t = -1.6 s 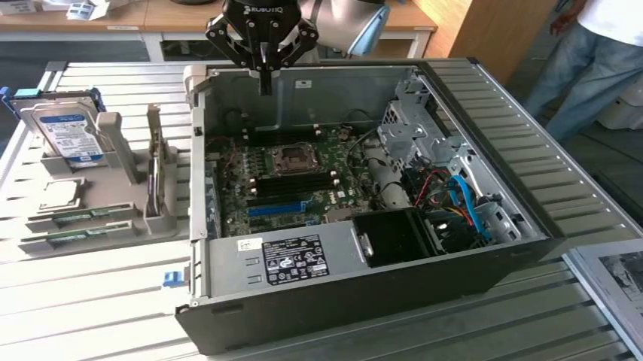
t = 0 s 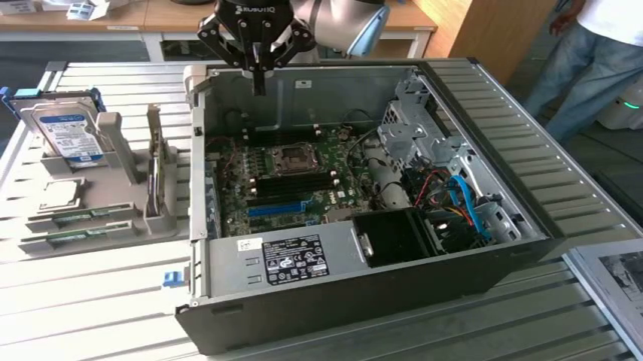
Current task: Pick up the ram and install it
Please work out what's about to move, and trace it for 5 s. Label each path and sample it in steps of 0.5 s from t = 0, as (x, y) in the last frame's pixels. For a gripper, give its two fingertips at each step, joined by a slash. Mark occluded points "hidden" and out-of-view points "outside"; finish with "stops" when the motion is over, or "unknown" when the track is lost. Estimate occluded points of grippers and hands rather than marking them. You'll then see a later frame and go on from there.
black robot gripper: (257, 94)/(263, 94) (253, 94)/(259, 94) (249, 95)/(255, 95) (246, 95)/(252, 95) (242, 95)/(248, 95) (240, 96)/(246, 96) (237, 96)/(243, 96) (233, 97)/(239, 97) (229, 97)/(235, 97) (224, 98)/(230, 98) (218, 98)/(224, 98)

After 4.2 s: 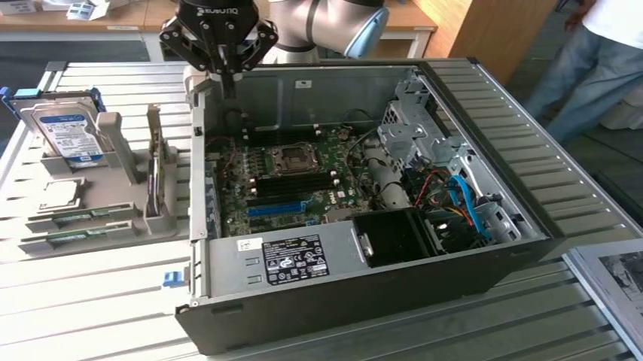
black robot gripper: (227, 97)/(233, 97) (221, 98)/(227, 98) (216, 99)/(222, 99) (210, 99)/(216, 99) (204, 100)/(210, 100) (198, 101)/(204, 101) (191, 101)/(198, 101) (184, 102)/(191, 102) (176, 103)/(184, 103) (168, 104)/(176, 103) (160, 105)/(168, 104)

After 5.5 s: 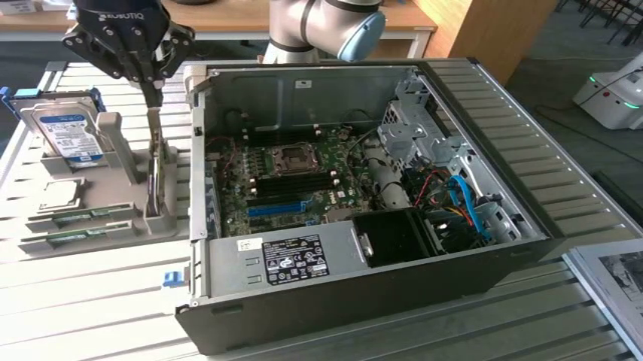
black robot gripper: (151, 106)/(159, 105) (141, 107)/(149, 106) (131, 108)/(139, 107) (121, 109)/(130, 108) (111, 110)/(120, 109) (103, 111)/(112, 110) (94, 112)/(103, 111) (85, 113)/(95, 112) (77, 113)/(87, 112) (68, 114)/(78, 113) (60, 115)/(70, 114)

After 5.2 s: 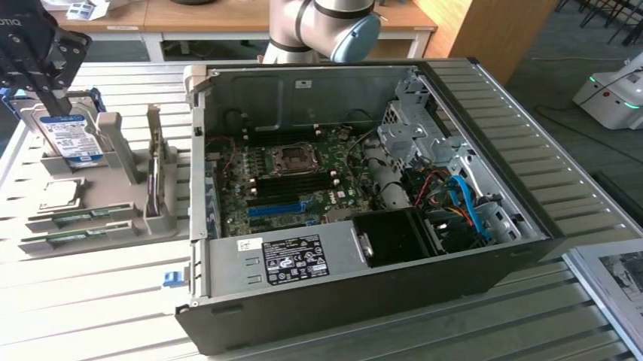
black robot gripper: (56, 115)/(66, 114) (49, 117)/(59, 116) (39, 118)/(49, 117) (28, 119)/(38, 118) (18, 120)/(28, 119) (12, 120)/(22, 119) stops

